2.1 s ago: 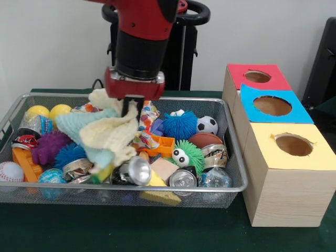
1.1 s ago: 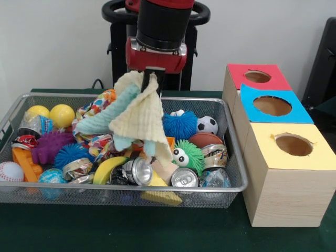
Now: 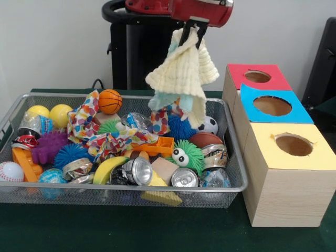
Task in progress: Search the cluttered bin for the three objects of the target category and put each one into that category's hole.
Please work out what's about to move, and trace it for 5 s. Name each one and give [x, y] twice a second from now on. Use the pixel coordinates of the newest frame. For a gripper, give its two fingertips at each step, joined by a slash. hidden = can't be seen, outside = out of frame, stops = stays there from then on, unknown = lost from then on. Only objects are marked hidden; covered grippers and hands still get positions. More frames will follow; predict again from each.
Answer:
cream cloth: [184, 75] [182, 75] [183, 83] [182, 100] [186, 111] [192, 111] stops
light blue cloth: [172, 83] [172, 83] [172, 92] [172, 106] [174, 112] stops
crumpled polka-dot paper: [168, 113] [176, 123] stops
gripper: [183, 55]/[183, 55] [181, 57]/[180, 57] [182, 65]/[181, 65] [184, 87]/[181, 87] [201, 91]/[185, 90] [210, 79]/[194, 78] [196, 73]/[181, 73] [191, 74]/[175, 74] [183, 75]/[167, 75] [171, 72]/[156, 72] [157, 74]/[141, 75]

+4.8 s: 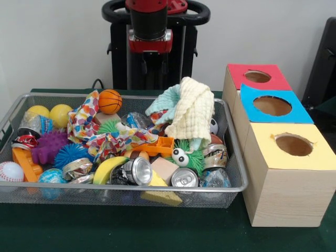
crumpled polka-dot paper: [83, 119] [83, 119] [83, 119] [80, 120] [78, 120] [79, 120] [74, 120] [66, 123] [65, 125] [60, 123] [76, 120]
small orange basketball: [110, 102] [110, 102] [110, 102] [95, 102] [88, 102] [90, 102] stops
gripper: [163, 71]/[147, 71] [152, 80]/[136, 81] [145, 93]/[129, 95] [131, 103]/[115, 105] [117, 112]/[101, 113] [110, 115]/[93, 116] [102, 117]/[84, 117] [83, 125]/[73, 125] [75, 130]/[75, 130] [65, 123]/[65, 123] [43, 95]/[43, 95]

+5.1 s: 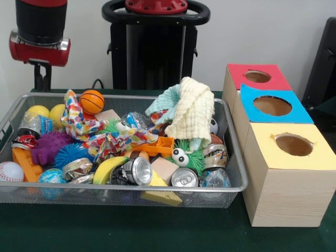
gripper: [41, 91]/[41, 91] [38, 87]/[38, 87] [56, 96]/[56, 96] [75, 101]/[75, 101] [96, 102]/[76, 104] [101, 101]/[81, 103] [103, 102]/[82, 104] [104, 109]/[84, 111] [104, 116]/[83, 119] [96, 117]/[75, 119] [82, 114]/[60, 116]

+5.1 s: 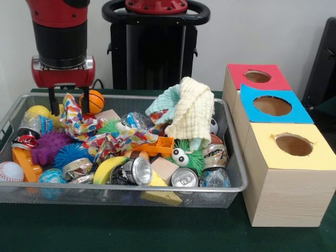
crumpled polka-dot paper: [78, 120] [78, 120] [80, 124] [80, 125] [77, 123] [72, 117] [72, 117] [72, 117] [73, 117] [74, 118] [79, 122]
gripper: [79, 114]/[57, 116] [83, 125]/[62, 128] [91, 138]/[72, 142] [83, 144]/[83, 144] [78, 141]/[78, 141] [61, 117]/[61, 117] [50, 103]/[50, 103] [66, 106]/[45, 108] [76, 112]/[57, 115] [88, 118]/[70, 121] [102, 127]/[89, 130]

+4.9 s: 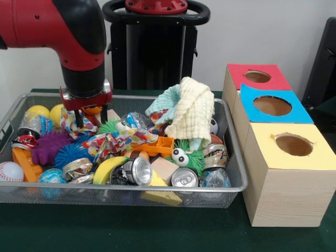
crumpled polka-dot paper: [78, 122] [82, 122] [78, 121] [76, 120] [76, 120] [77, 120] [70, 121] [72, 119] [72, 119] [69, 119] [68, 119]
gripper: [102, 124]/[85, 128] [98, 133]/[98, 133] [88, 125]/[88, 125] [72, 110]/[72, 110] [80, 106]/[60, 108] [91, 117]/[73, 121] [78, 122]/[60, 125] [51, 123]/[51, 123] [49, 123]/[49, 123] [45, 121]/[45, 121] [44, 119]/[44, 119]

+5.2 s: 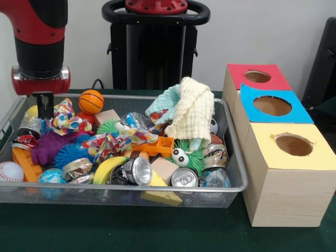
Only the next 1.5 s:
crumpled polka-dot paper: [68, 119] [55, 115] [36, 122] [27, 143]
gripper: [45, 119]/[45, 119] [35, 106]/[35, 106] [31, 69]/[31, 69] [56, 53]/[56, 53]

